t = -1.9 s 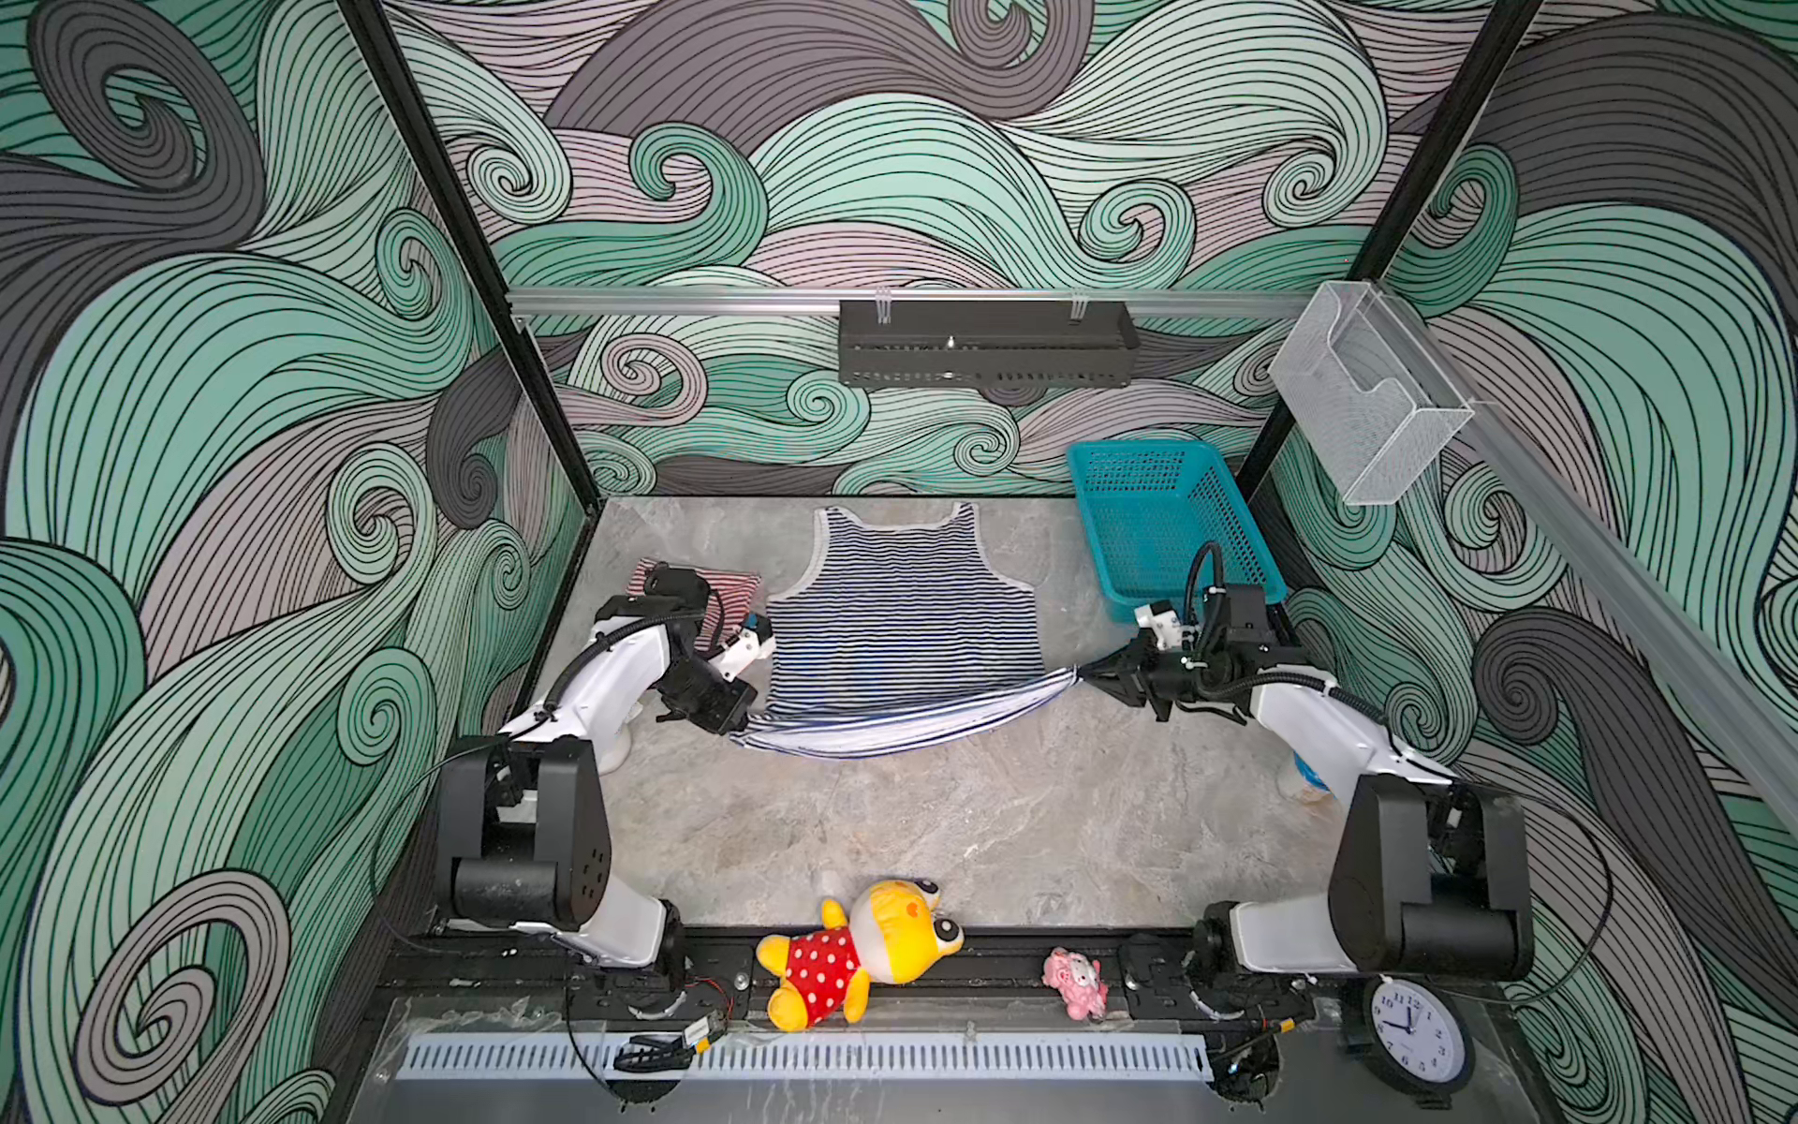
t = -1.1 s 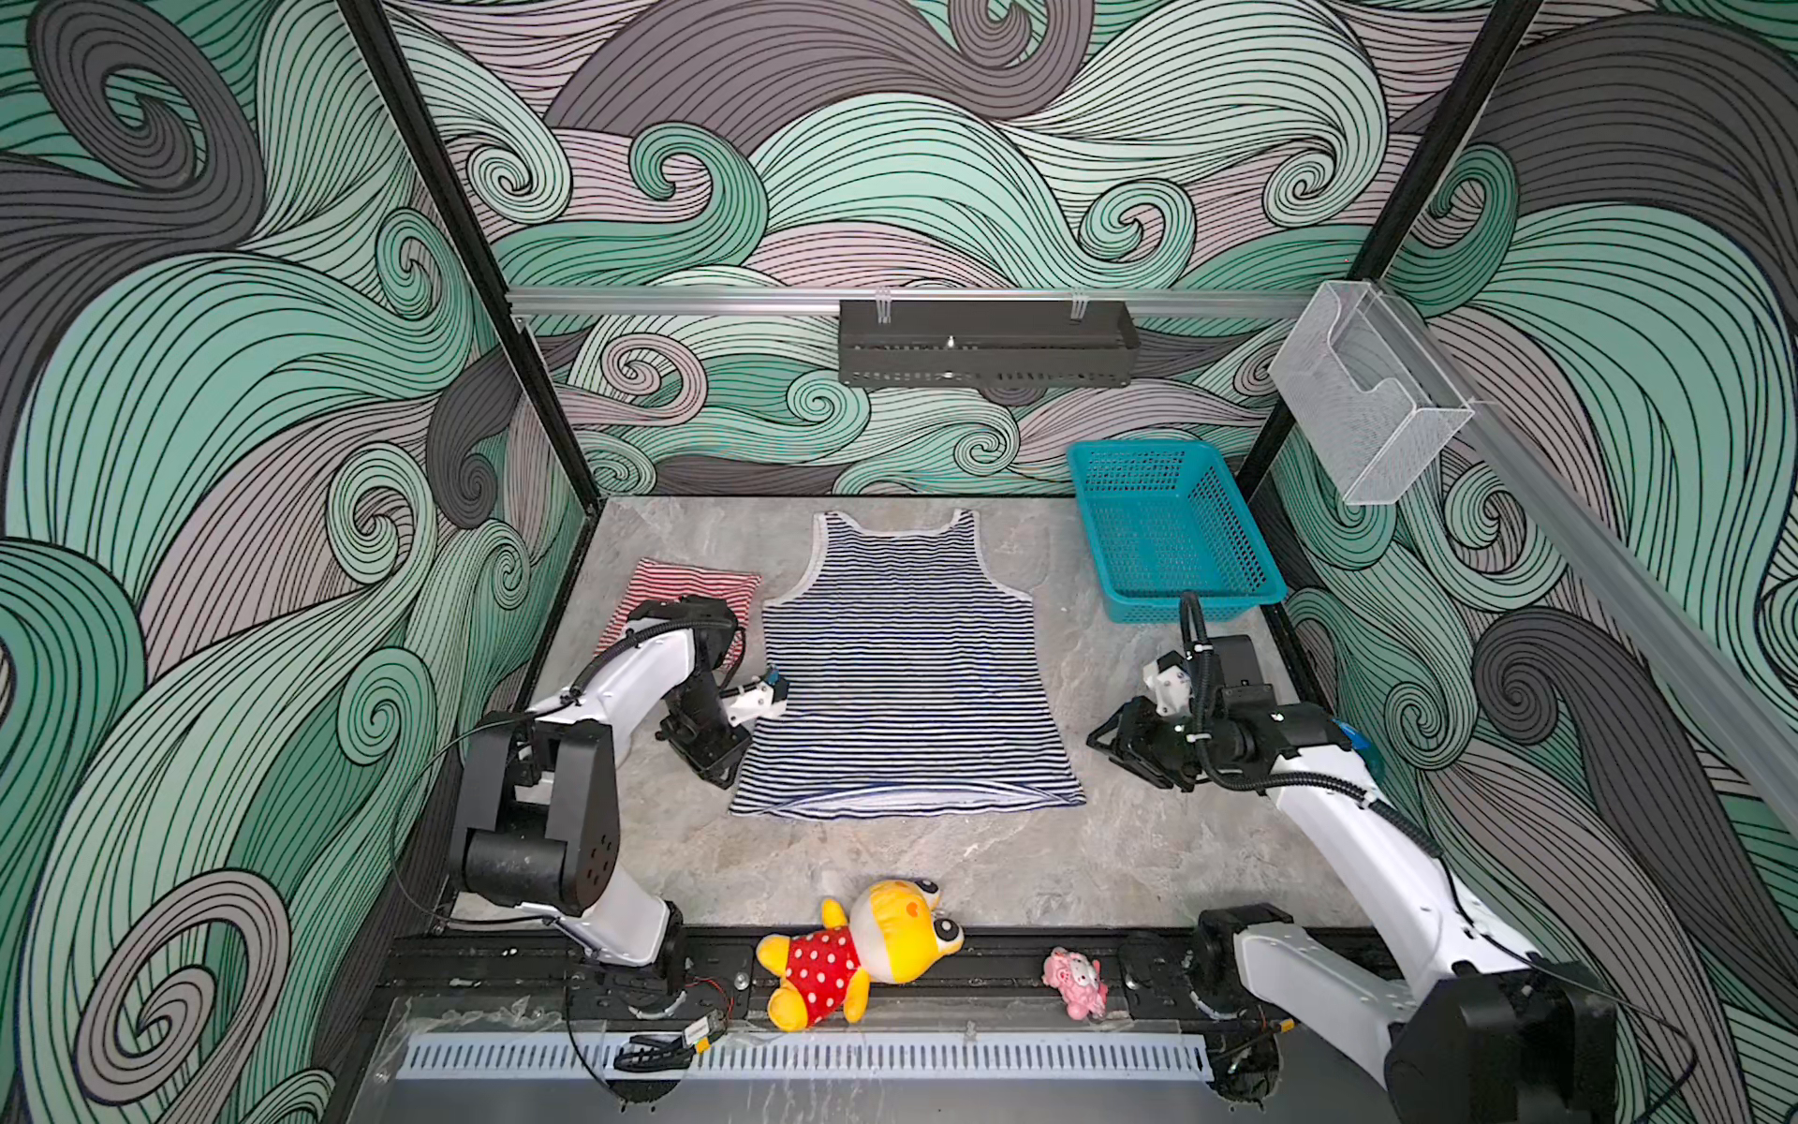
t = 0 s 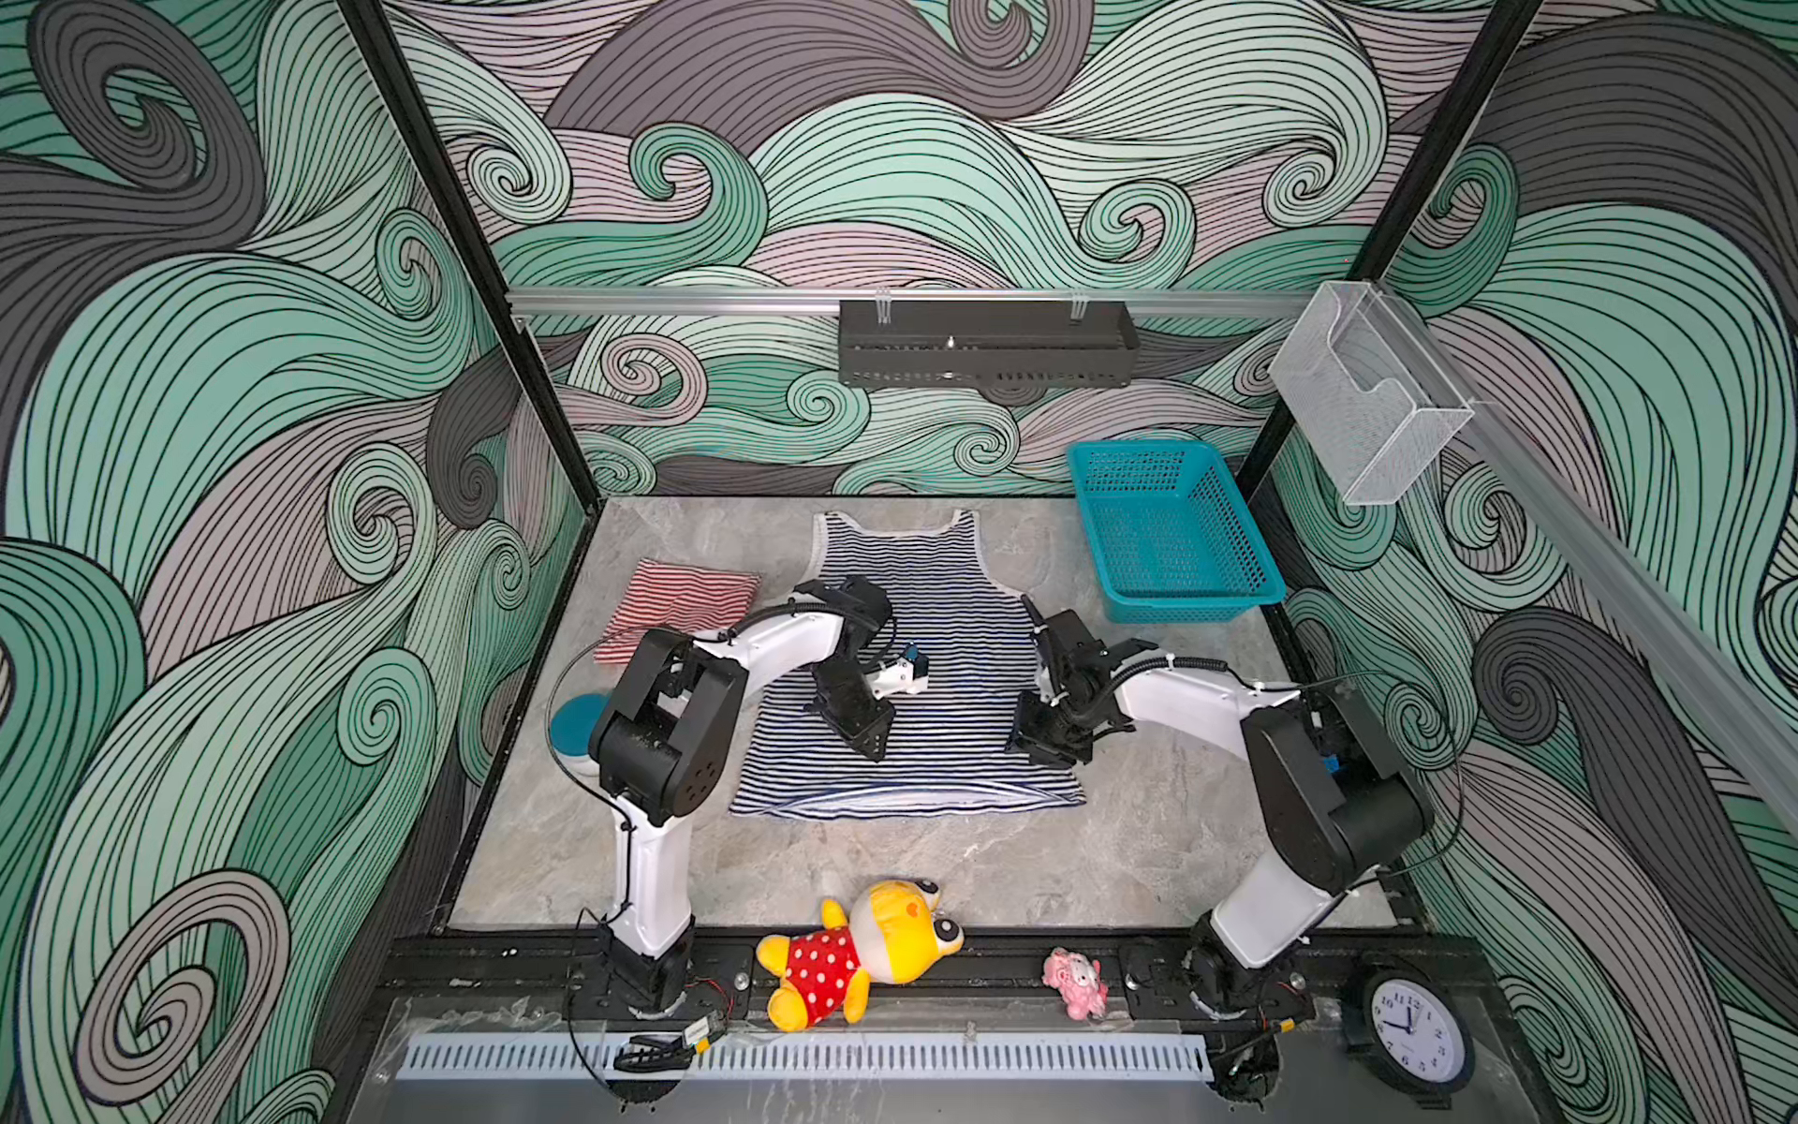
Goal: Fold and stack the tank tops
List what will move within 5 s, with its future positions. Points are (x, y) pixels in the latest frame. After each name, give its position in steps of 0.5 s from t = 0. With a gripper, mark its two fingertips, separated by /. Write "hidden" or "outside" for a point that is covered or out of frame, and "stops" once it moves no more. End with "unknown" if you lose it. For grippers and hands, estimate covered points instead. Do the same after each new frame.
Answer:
robot's left gripper: (872, 751)/(881, 759) (874, 647)/(884, 655) (846, 596)/(857, 603) (828, 615)/(839, 621) (828, 615)/(838, 621) (827, 616)/(838, 622) (827, 617)/(838, 623) (828, 617)/(838, 623) (828, 617)/(838, 623) (826, 626)/(837, 632) (828, 659)/(840, 665)
robot's right gripper: (1008, 749)/(1031, 759) (1049, 660)/(1073, 665) (955, 685)/(982, 687) (938, 734)/(964, 735) (956, 768)/(984, 769) (973, 775)/(1002, 777) (984, 724)/(1013, 728) (982, 742)/(1011, 745) (988, 766)/(1018, 768) (1020, 769)/(1051, 775) (987, 736)/(1017, 743)

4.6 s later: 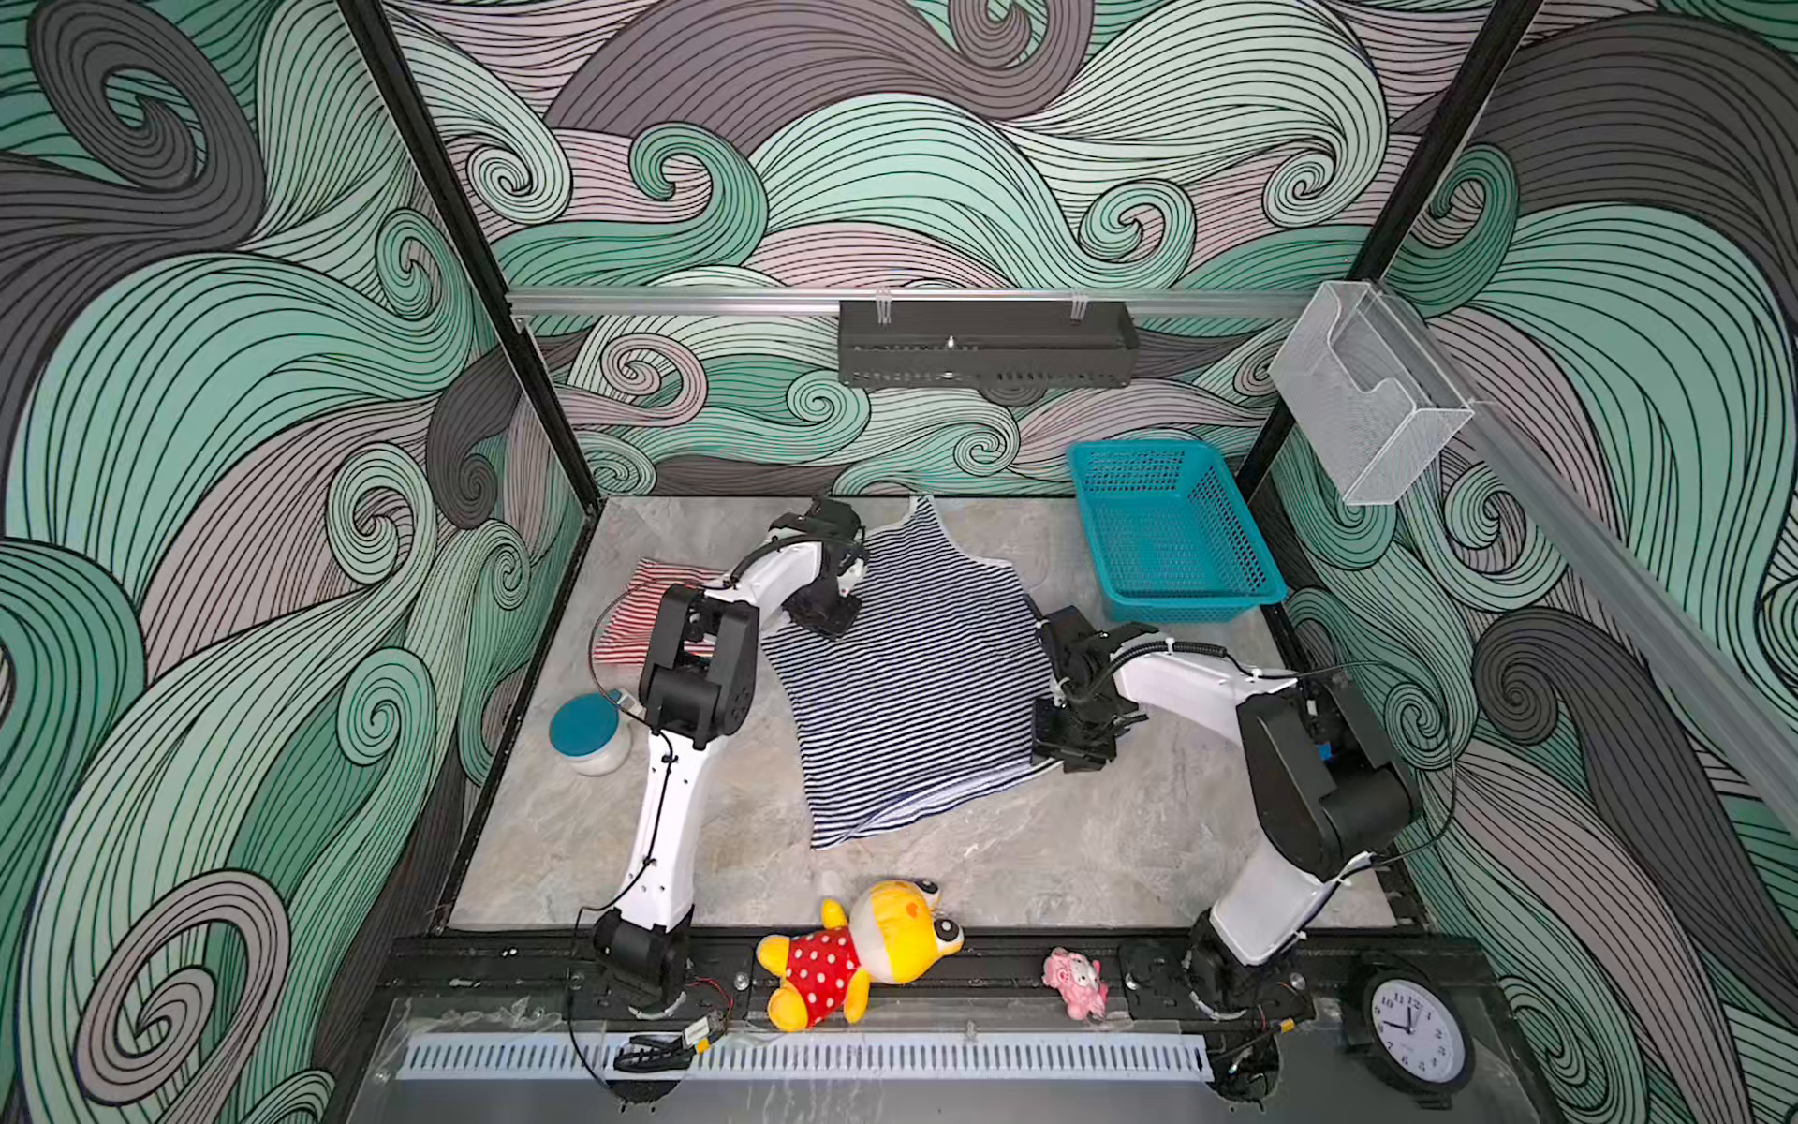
navy striped tank top: (924, 672) (938, 681) (952, 690) (951, 704) (950, 705) (950, 705) (950, 705) (948, 704) (943, 702) (938, 700) (927, 700)
teal plastic basket: (1172, 525) (1172, 525) (1172, 525) (1172, 525) (1204, 525) (1226, 526) stops
robot's left gripper: (825, 633)/(837, 639) (828, 664)/(839, 670) (836, 685)/(847, 692) (842, 717)/(853, 725) (836, 660)/(846, 666) (827, 672)/(837, 678) (848, 618)/(858, 624) (834, 642)/(844, 648) (823, 670)/(833, 675) (813, 668)/(822, 673) (807, 668)/(816, 672)
robot's right gripper: (1031, 763)/(1062, 769) (992, 744)/(1022, 750) (1034, 692)/(1063, 698) (1049, 648)/(1079, 654) (1051, 569)/(1077, 577) (1083, 572)/(1110, 583) (1031, 696)/(1062, 703) (1053, 693)/(1082, 704) (1041, 646)/(1070, 652) (1078, 677)/(1112, 672) (1060, 668)/(1094, 661)

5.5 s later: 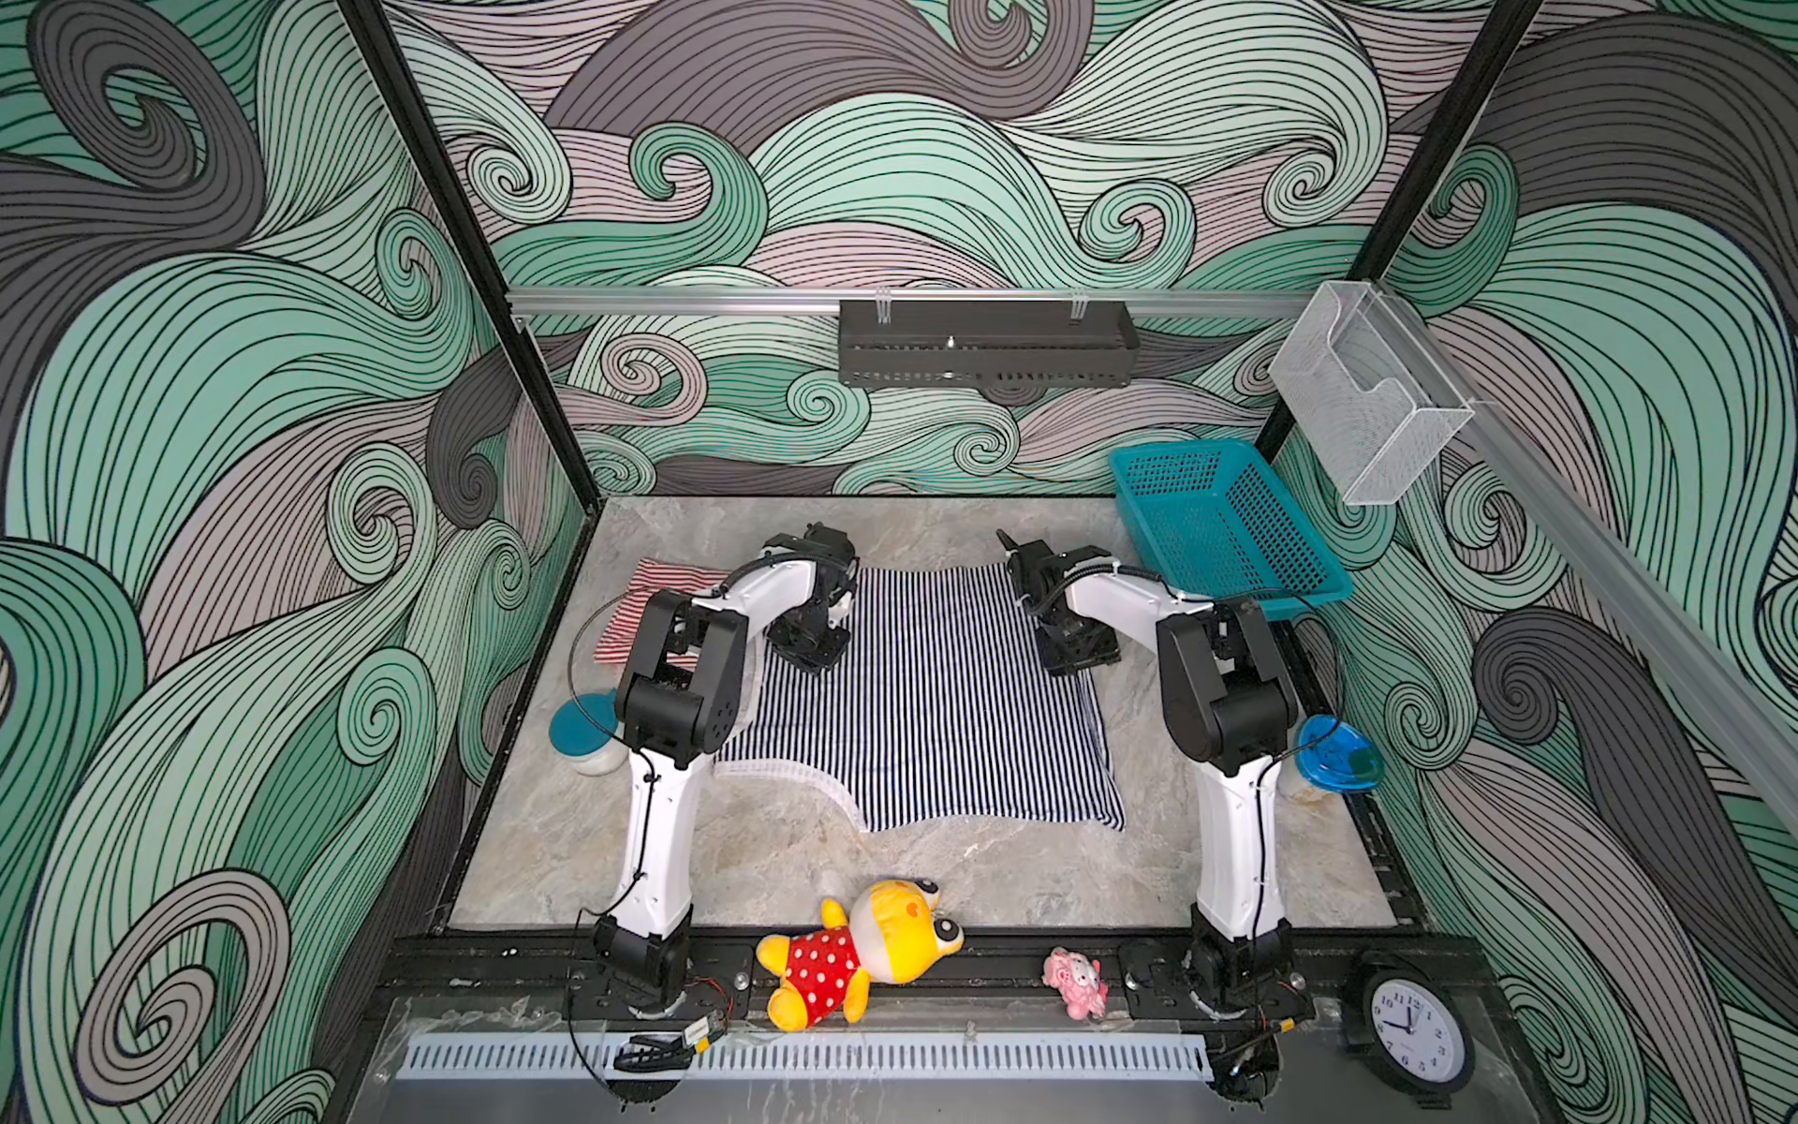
robot's left gripper: (808, 671)/(817, 675) (833, 682)/(841, 687) (809, 671)/(821, 679) (789, 658)/(801, 665) (790, 633)/(801, 640) (784, 627)/(794, 634) (805, 680)/(815, 688) (800, 734)/(809, 742) (822, 703)/(832, 713) (863, 728)/(869, 737) (864, 732)/(868, 739)
robot's right gripper: (1076, 670)/(1110, 662) (1107, 665)/(1143, 662) (1062, 719)/(1098, 735) (1044, 754)/(1079, 772) (1078, 762)/(1115, 780) (1095, 762)/(1132, 780) (1093, 746)/(1131, 766) (1113, 785)/(1153, 810) (1123, 828)/(1158, 855) (1134, 821)/(1156, 845) (1133, 824)/(1144, 837)

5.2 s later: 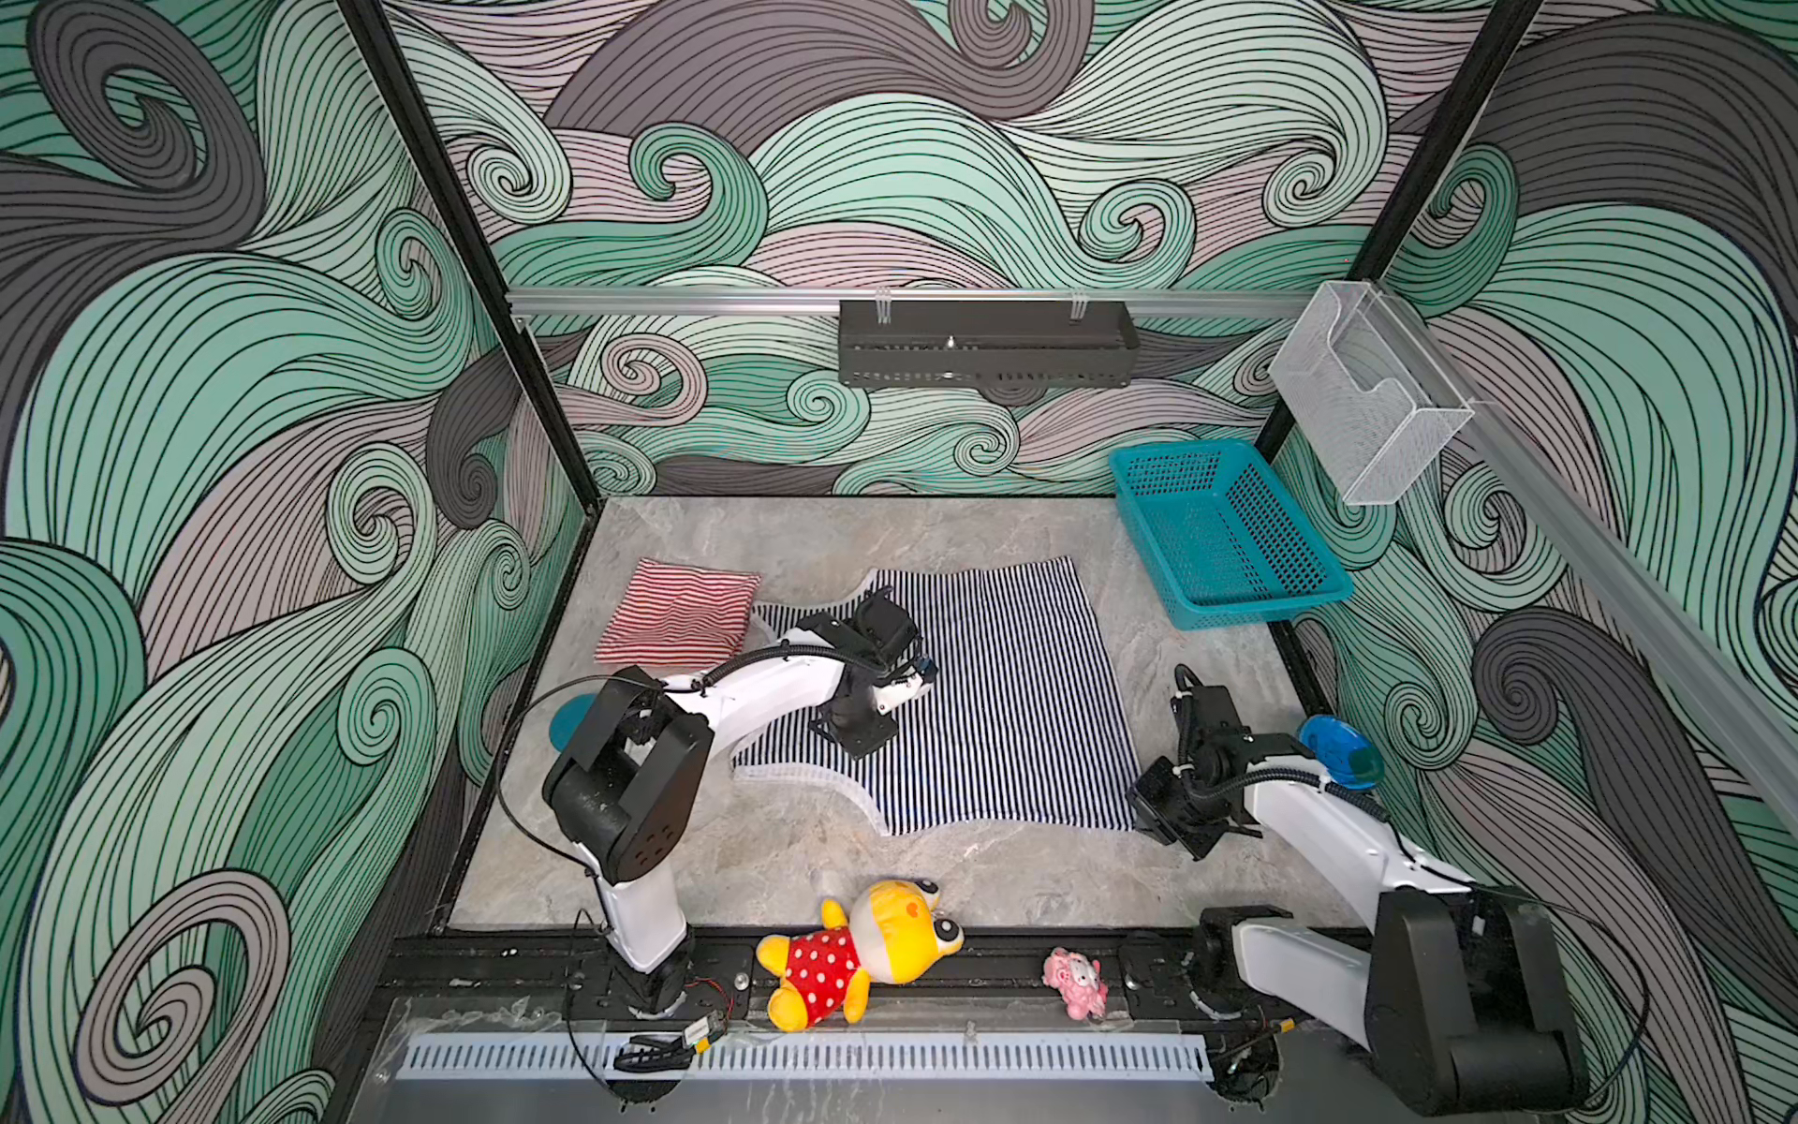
navy striped tank top: (944, 697) (944, 693) (944, 691) (944, 691) (944, 689) (942, 684) (939, 669) stops
robot's left gripper: (863, 736)/(868, 743) (883, 801)/(888, 816) (895, 818)/(901, 836) (890, 824)/(897, 845) (893, 829)/(897, 840) (888, 804)/(888, 805) (883, 730)/(883, 731) (882, 680)/(882, 680) (860, 652)/(872, 676) (818, 667)/(836, 696) (786, 728)/(804, 752)
robot's right gripper: (1138, 826)/(1138, 827) (1139, 788)/(1140, 788) (1138, 788)/(1139, 788) (1137, 787)/(1138, 788) (1136, 784)/(1137, 784) (1138, 765)/(1138, 765) (1127, 713)/(1128, 714) (1110, 672)/(1111, 673) (1095, 652)/(1116, 668) (1064, 697)/(1078, 705) (1066, 718)/(1080, 726)

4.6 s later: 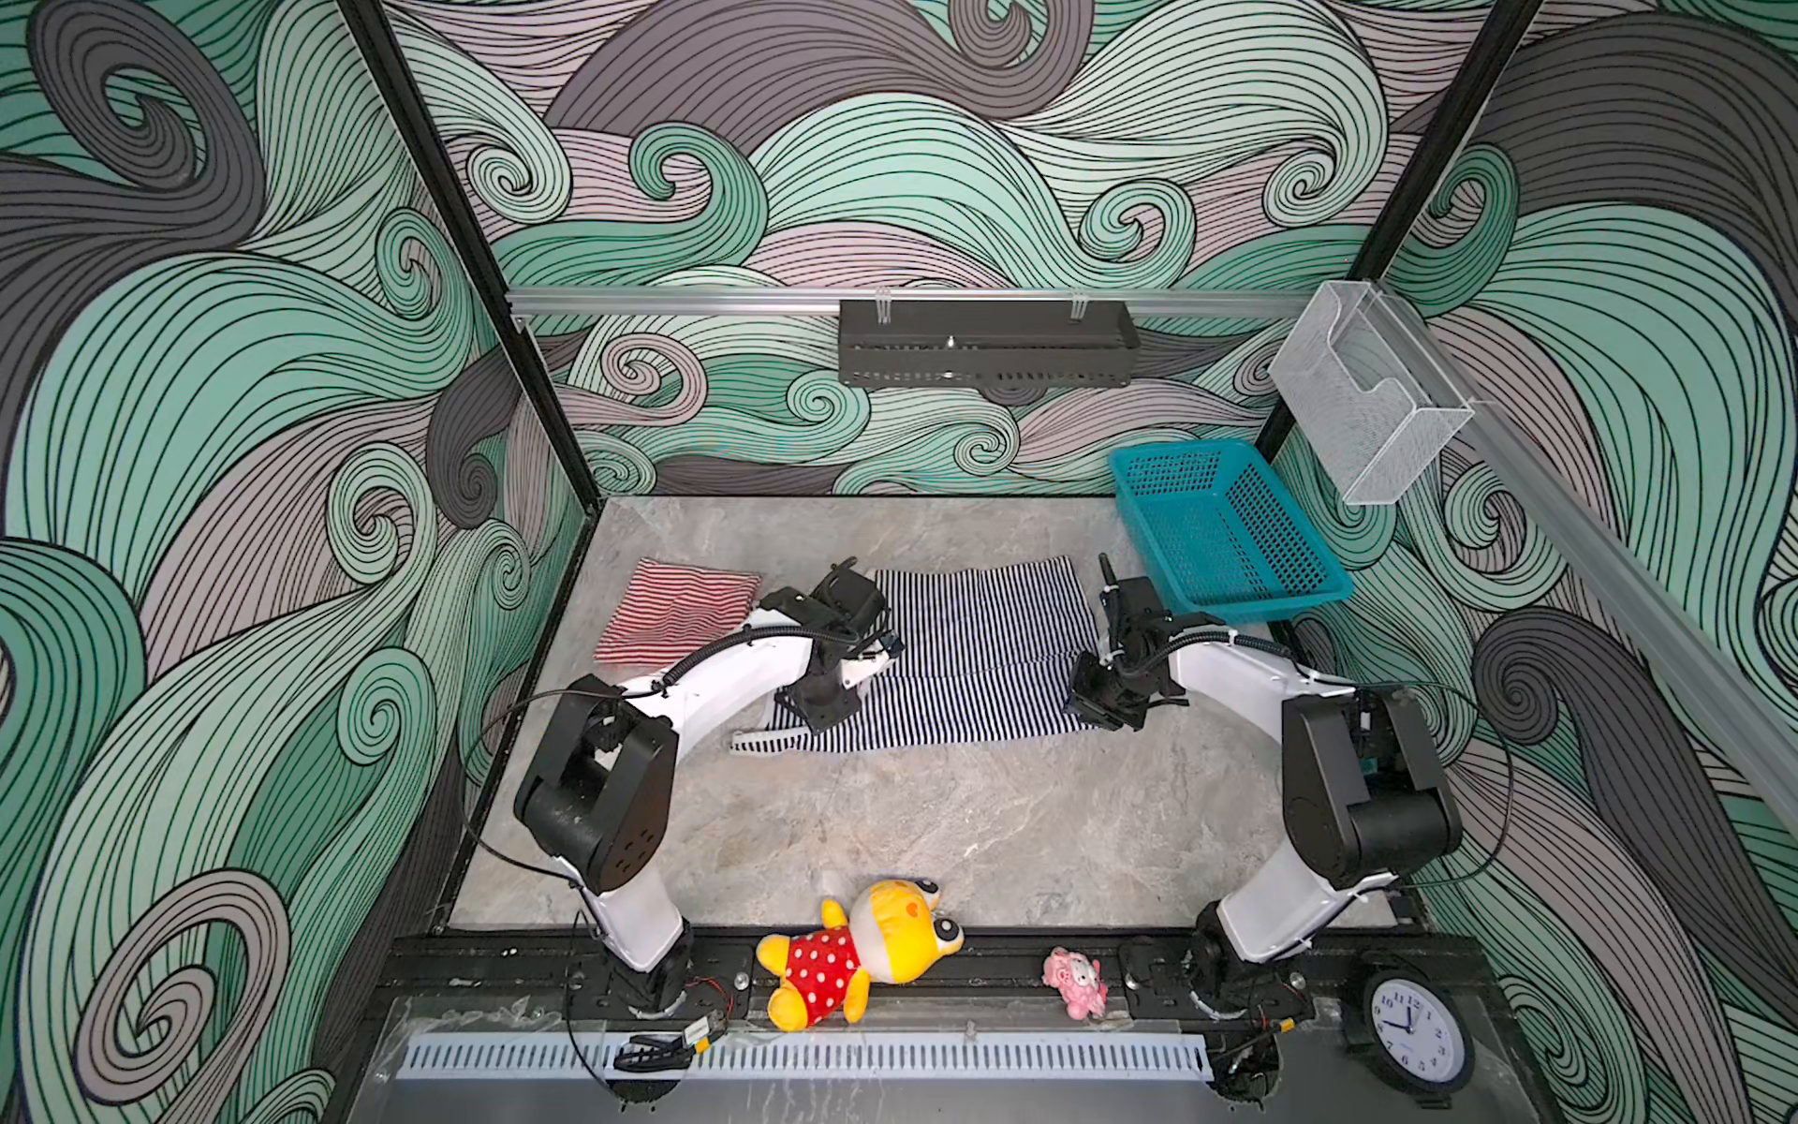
navy striped tank top: (935, 660) (935, 660) (935, 660) (932, 688) (928, 717) (924, 739) stops
robot's left gripper: (811, 691)/(829, 721) (774, 725)/(793, 746) (760, 727)/(777, 744) (746, 741)/(762, 759) (730, 778)/(744, 798) (726, 775)/(744, 798) (775, 661)/(799, 678) (827, 626)/(851, 635) (838, 636)/(862, 645) stops
robot's right gripper: (1064, 709)/(1079, 717) (1067, 717)/(1081, 725) (1078, 720)/(1091, 728) (1084, 743)/(1097, 751) (1098, 807)/(1112, 816) (1097, 776)/(1120, 792) (1071, 650)/(1098, 665) (1064, 605)/(1085, 615) (1068, 619)/(1084, 625) (1065, 621)/(1071, 624) (1072, 612)/(1073, 612)

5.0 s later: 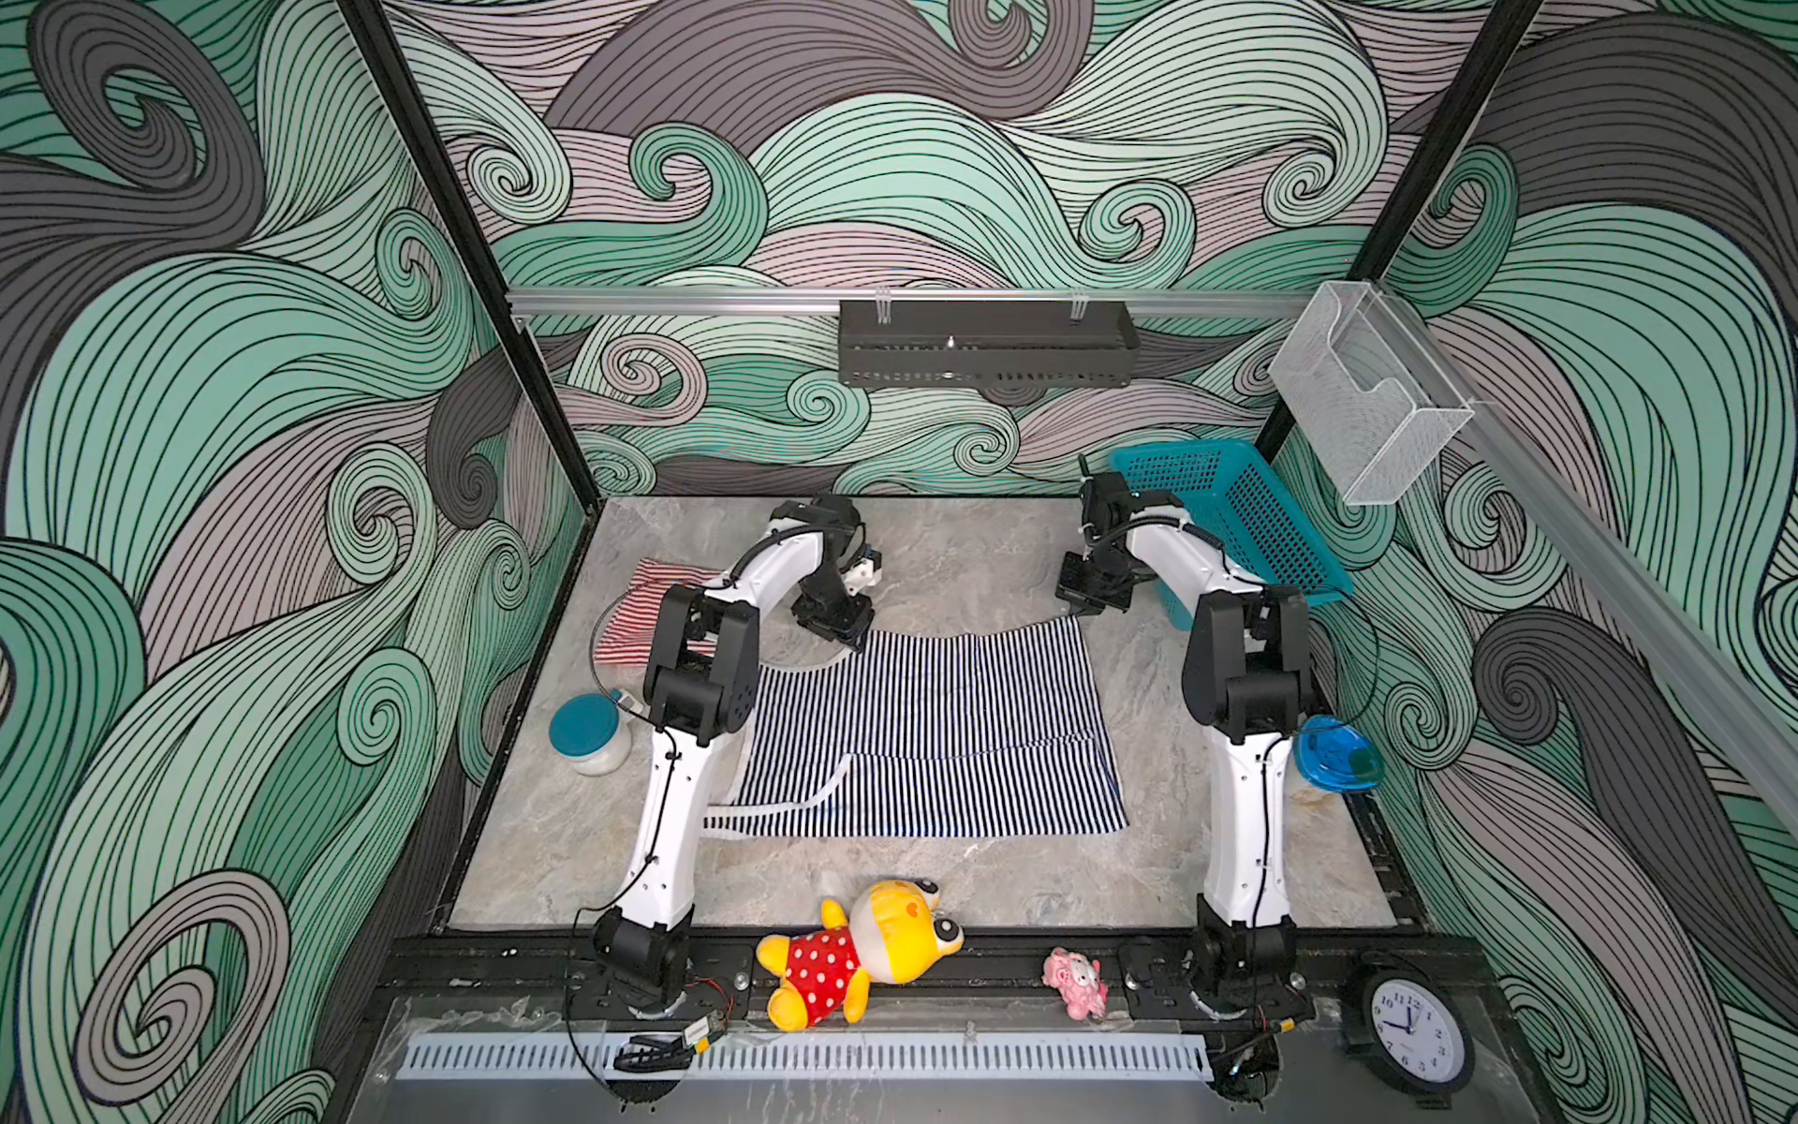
robot's left gripper: (835, 639)/(863, 650) (847, 623)/(872, 633) (861, 636)/(872, 640) (862, 646)/(864, 647) (868, 674)/(873, 676) (857, 713)/(862, 717) (848, 721)/(852, 724) (842, 717)/(852, 725) (855, 720)/(873, 735) stops
robot's right gripper: (1072, 612)/(1073, 612) (1073, 610)/(1074, 611) (1077, 620)/(1078, 621) (1089, 631)/(1090, 632) (1099, 662)/(1100, 662) (1111, 700)/(1112, 700) (1111, 709)/(1112, 709) (1114, 739)/(1114, 739) stops

